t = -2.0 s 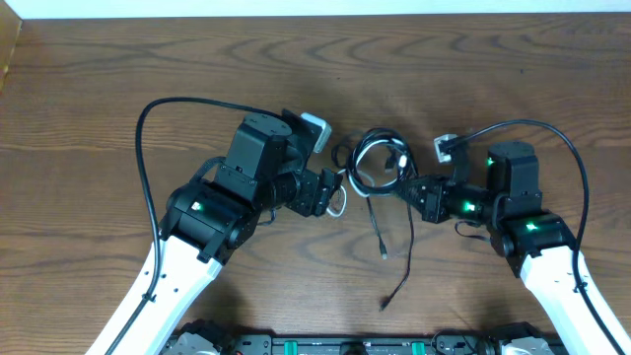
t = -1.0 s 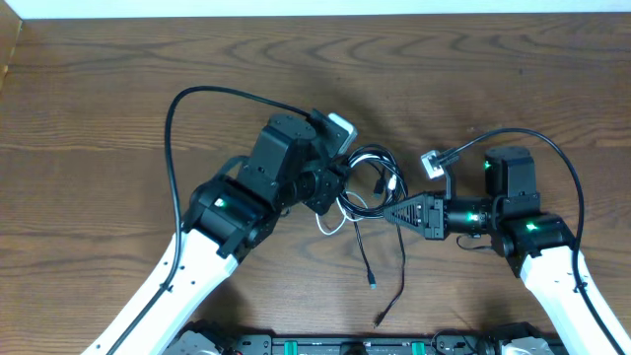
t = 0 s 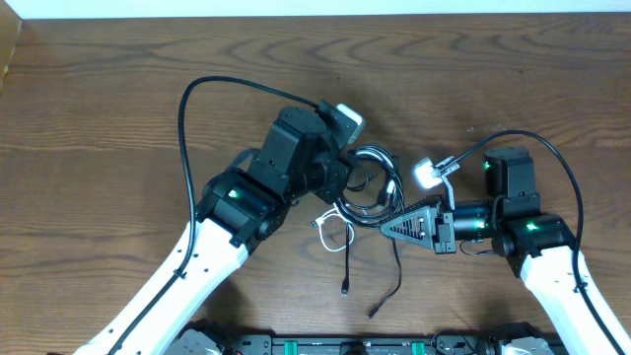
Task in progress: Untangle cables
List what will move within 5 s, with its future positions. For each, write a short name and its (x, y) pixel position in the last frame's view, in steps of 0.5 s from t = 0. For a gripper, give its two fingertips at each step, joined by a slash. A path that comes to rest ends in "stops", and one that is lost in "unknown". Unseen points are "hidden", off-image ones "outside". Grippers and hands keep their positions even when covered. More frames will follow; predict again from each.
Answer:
black cable bundle: (370, 197) (364, 187) (357, 178) (350, 169) (352, 176) (367, 191) (372, 194) (366, 190) (361, 188) (359, 194) (366, 204)
white cable: (356, 202) (350, 194) (344, 178) (338, 161) (343, 162) (357, 178) (360, 179) (358, 175) (356, 171) (355, 175) (362, 185)
robot's left gripper: (340, 146)/(354, 156) (343, 142)/(345, 143) (313, 126)/(315, 126) (305, 123)/(307, 124) (324, 137)/(326, 138) (342, 149)/(344, 150) (348, 154)/(350, 155) (355, 161)/(356, 162) (369, 173)/(370, 175) (361, 175)/(363, 176) (317, 163)/(343, 179)
robot's right gripper: (382, 226)/(382, 226) (386, 221)/(386, 221) (417, 219)/(417, 219) (452, 231)/(457, 233) (414, 186)/(440, 195) (387, 175)/(395, 177) (366, 179)/(370, 183) (358, 168)/(360, 173) (359, 163)/(359, 163) (371, 168)/(371, 168) (369, 175)/(369, 175)

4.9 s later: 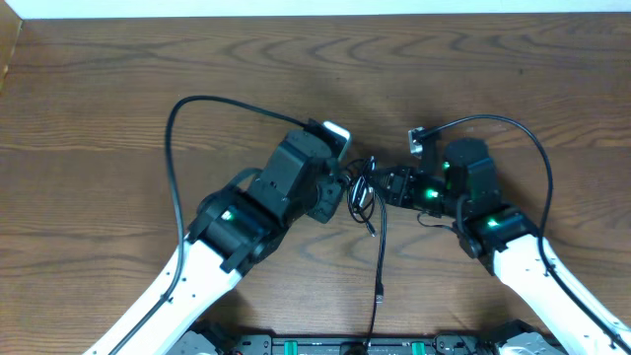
black cable bundle: (366, 204) (369, 205) (374, 215) (364, 215) (332, 216) (317, 218) (317, 218) (317, 218) (322, 216) (327, 214) (360, 213)
white cable: (362, 184) (364, 188) (359, 197) (345, 198) (319, 204) (307, 209) (306, 209) (306, 209) (311, 206) (316, 204) (351, 202)
robot's left gripper: (317, 163)/(344, 178) (321, 168)/(345, 187) (331, 173)/(354, 191) (356, 171)/(357, 172) (292, 147)/(294, 148) (261, 168)/(281, 170) (232, 193)/(271, 181) (234, 200)/(269, 185) (248, 201)/(277, 191) (276, 191)/(278, 191) (335, 183)/(336, 183)
robot's right gripper: (367, 175)/(367, 175) (376, 179)/(376, 179) (376, 195)/(376, 195) (378, 191)/(378, 191) (411, 192)/(411, 192) (421, 194)/(424, 195) (422, 199)/(426, 200) (422, 199)/(427, 201) (423, 205)/(428, 207) stops

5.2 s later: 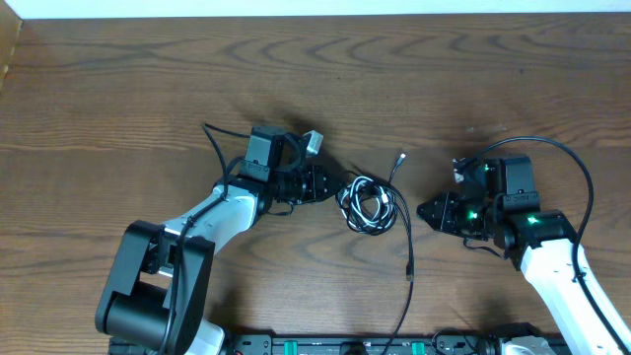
black cable bundle: (376, 212) (378, 212) (376, 214) (372, 216) (377, 214) (392, 210) (398, 209) (395, 209) stops
white cable: (368, 201) (367, 202) (366, 206) (362, 208) (365, 204) (384, 200) (393, 199) (389, 199) stops
robot's left gripper: (345, 185)/(345, 185) (352, 183)/(353, 183) (355, 175)/(356, 175) (357, 175)/(360, 175) (349, 172)/(356, 171) (364, 196)/(379, 195) (357, 214)/(367, 213) (349, 206)/(367, 204) (348, 205)/(366, 203) (360, 189)/(377, 188) (358, 192)/(371, 191)
robot's right gripper: (419, 209)/(426, 212) (381, 194)/(387, 196) (353, 210)/(361, 213) (349, 221)/(349, 221) (370, 203)/(370, 203) (383, 200)/(383, 200) (395, 197)/(395, 197) (380, 195)/(385, 198) (373, 208)/(373, 208) (386, 197)/(386, 197) (392, 191)/(392, 191)

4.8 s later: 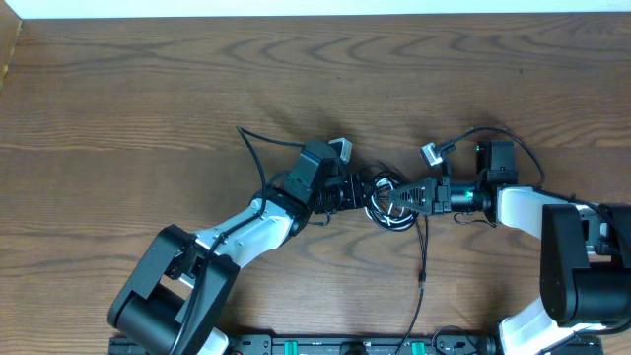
black cable bundle: (394, 210) (387, 204) (379, 199) (372, 193) (358, 188) (352, 186) (353, 189) (356, 194) stops
white cable: (389, 202) (387, 202) (384, 201) (382, 201) (367, 195) (361, 192) (363, 193) (366, 195) (387, 189) (437, 181) (475, 182)
robot's left gripper: (361, 190)/(375, 188) (349, 202)/(358, 201) (348, 206)/(349, 206) (351, 180)/(352, 180) (337, 176)/(338, 176) (333, 172)/(334, 172) (337, 174)/(339, 174) (337, 179)/(338, 179) (317, 183)/(319, 183) (288, 186)/(290, 186) (239, 177)/(241, 176)
robot's right gripper: (391, 196)/(391, 196) (396, 160)/(396, 160) (407, 107)/(407, 107) (407, 86)/(406, 86) (414, 89)/(421, 94) (382, 163)/(392, 161) (358, 187)/(379, 182) (388, 180)/(388, 180) (487, 163)/(487, 163) (544, 171)/(544, 171) (584, 177)/(584, 177)

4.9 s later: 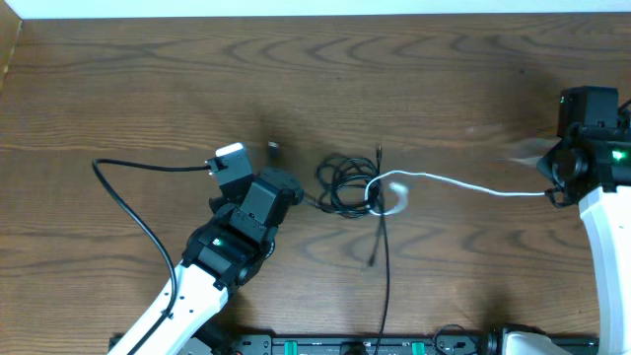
black cable bundle: (354, 197) (357, 197) (357, 197) (362, 195) (308, 184) (301, 179) (314, 188) (330, 189) (339, 188) stops
white cable: (476, 181) (469, 183) (485, 194) (483, 194) (493, 186) (481, 177) (413, 191) (390, 210) (390, 216) stops
robot's left gripper: (242, 178)/(244, 177) (263, 184)/(299, 174) (308, 203)/(340, 187) (341, 197)/(343, 196) (281, 182)/(282, 181) (261, 159)/(263, 159) (296, 172)/(297, 172) (314, 173)/(316, 173) (325, 172)/(327, 173) (329, 174)/(331, 174) (334, 176)/(336, 176)
robot's right gripper: (581, 178)/(581, 178) (566, 157)/(566, 157) (566, 157)/(566, 157) (565, 158)/(565, 158) outside outside (514, 136)/(540, 159) (392, 169)/(409, 176) (353, 195)/(362, 201) (354, 194)/(361, 199) (356, 187)/(360, 191)

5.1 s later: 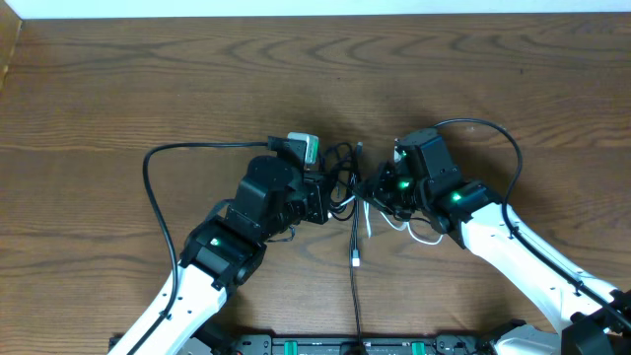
black cable bundle: (341, 193) (334, 201) (327, 201) (336, 199) (340, 200) (339, 202) (336, 208) (333, 209) (325, 212) stops
white cable: (387, 214) (376, 204) (376, 206) (375, 208) (376, 212) (378, 211) (380, 205) (389, 202) (394, 199) stops
robot's left gripper: (335, 176)/(336, 176) (321, 186)/(323, 187) (315, 182)/(318, 183) (328, 178)/(330, 178) (334, 182)/(336, 182) (335, 183)/(337, 183) (325, 183)/(346, 185) (324, 185)/(349, 187) (322, 185)/(348, 187) (284, 204)/(322, 200) (274, 218)/(304, 212)
robot's right gripper: (357, 189)/(358, 189) (359, 181)/(359, 181) (393, 162)/(396, 164) (339, 206)/(346, 208) (336, 196)/(343, 199) (340, 201)/(340, 201) (334, 191)/(334, 191) (392, 193)/(392, 193) (424, 186)/(430, 188) (420, 196)/(459, 207) (415, 198)/(456, 210)

